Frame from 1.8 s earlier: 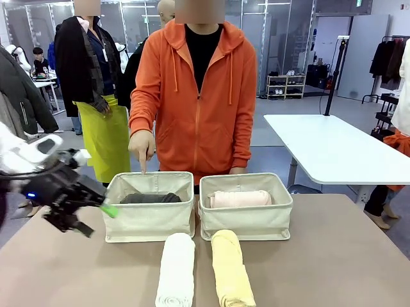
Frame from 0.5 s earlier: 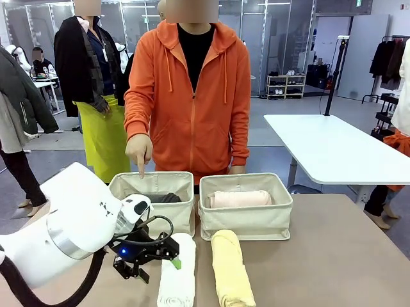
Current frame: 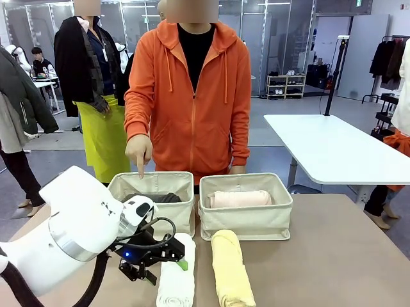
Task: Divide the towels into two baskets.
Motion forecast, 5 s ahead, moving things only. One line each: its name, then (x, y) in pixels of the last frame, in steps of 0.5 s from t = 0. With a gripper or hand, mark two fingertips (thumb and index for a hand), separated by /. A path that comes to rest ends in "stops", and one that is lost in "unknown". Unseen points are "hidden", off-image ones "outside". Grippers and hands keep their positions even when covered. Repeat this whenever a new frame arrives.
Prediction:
white rolled towel: (176, 271) (177, 271) (178, 271) (179, 271) (167, 238) (130, 220) (137, 219) (140, 187) (139, 177) hidden hidden
hand on the left: (147, 163)/(142, 178) (147, 163)/(142, 179) (147, 164)/(142, 179) (147, 164)/(142, 179) (147, 164)/(142, 179) (147, 164)/(142, 180) (147, 165)/(142, 180) (147, 165)/(142, 180) (147, 164)/(142, 179) (148, 169)/(144, 182) (150, 175)/(146, 185)
robot's left gripper: (188, 268)/(159, 282) (192, 276)/(164, 290) (192, 280)/(175, 288) (192, 278)/(180, 284) (183, 250)/(173, 248) (127, 236)/(122, 231) (136, 240)/(130, 234) (129, 197)/(126, 187) (127, 188)/(126, 179) (134, 192)/(134, 184) (140, 202)/(141, 190)

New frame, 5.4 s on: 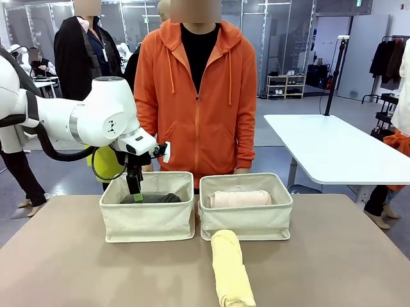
hand on the left: (152, 179)/(149, 188) (152, 179)/(149, 188) (152, 180)/(149, 189) (152, 180)/(148, 189) (151, 180)/(147, 189) (152, 180)/(148, 189) (153, 172)/(149, 179) (152, 162)/(146, 170) (155, 163)/(146, 178) (155, 162)/(148, 177) (149, 160)/(143, 175)
hand on the right: (235, 182)/(239, 191) (234, 182)/(238, 191) (234, 182)/(238, 191) (233, 181)/(237, 190) (233, 181)/(237, 190) (234, 181)/(238, 190) (244, 181)/(247, 190) (258, 180)/(261, 189) (259, 178)/(262, 187) (254, 180)/(257, 189) (239, 181)/(243, 190)
robot's left gripper: (139, 199)/(141, 181) (140, 199)/(141, 181) (140, 199)/(142, 181) (143, 194)/(142, 179) (106, 177)/(104, 178) (4, 179)/(6, 198) outside outside stops

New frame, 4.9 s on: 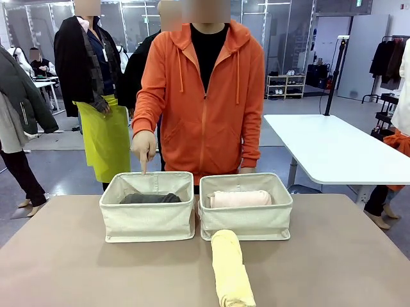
yellow rolled towel: (231, 271) (231, 271) (231, 271) (231, 271) (231, 271) (231, 271) (226, 271) (224, 272) (225, 271) (225, 271) (228, 241)
hand on the left: (150, 160)/(143, 175) (147, 160)/(141, 176) (145, 161)/(141, 177) (145, 162)/(141, 179) (146, 163)/(141, 180) (146, 164)/(142, 181) stops
hand on the right: (240, 182)/(244, 191) (235, 180)/(239, 189) stops
robot's right gripper: outside (363, 249)/(361, 239) (309, 250)/(297, 243) (275, 251)/(256, 245) (253, 260)/(230, 256) (242, 266)/(219, 262) (228, 277)/(211, 276) (220, 278)/(216, 277) (224, 277)/(213, 276) (225, 277)/(214, 278) (228, 240)/(221, 249)

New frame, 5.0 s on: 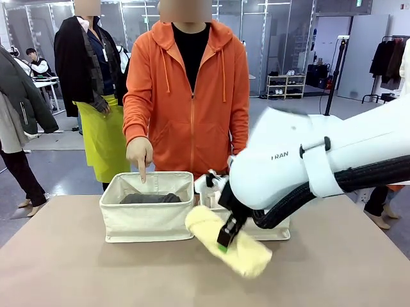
yellow rolled towel: (228, 241) (188, 185) (171, 188) (154, 190) (153, 193) (155, 196) stops
robot's right gripper: (228, 240)/(221, 249) (192, 180)/(191, 192) (156, 176)/(156, 188) (151, 183)/(151, 193) (154, 178)/(154, 195) (152, 175)/(152, 196) (153, 174)/(153, 195) (153, 175)/(153, 196) (153, 175)/(153, 196) (159, 162)/(155, 182) (207, 161)/(195, 175)

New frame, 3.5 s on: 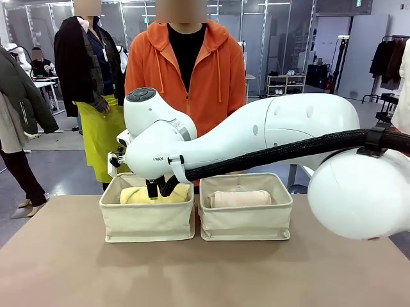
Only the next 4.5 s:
robot's right gripper: (153, 175)/(153, 196) (153, 175)/(153, 196) (159, 162)/(155, 182) (207, 161)/(195, 175) (207, 161)/(195, 175) (215, 166)/(200, 176) (234, 166)/(217, 167) (333, 177)/(326, 156) outside outside

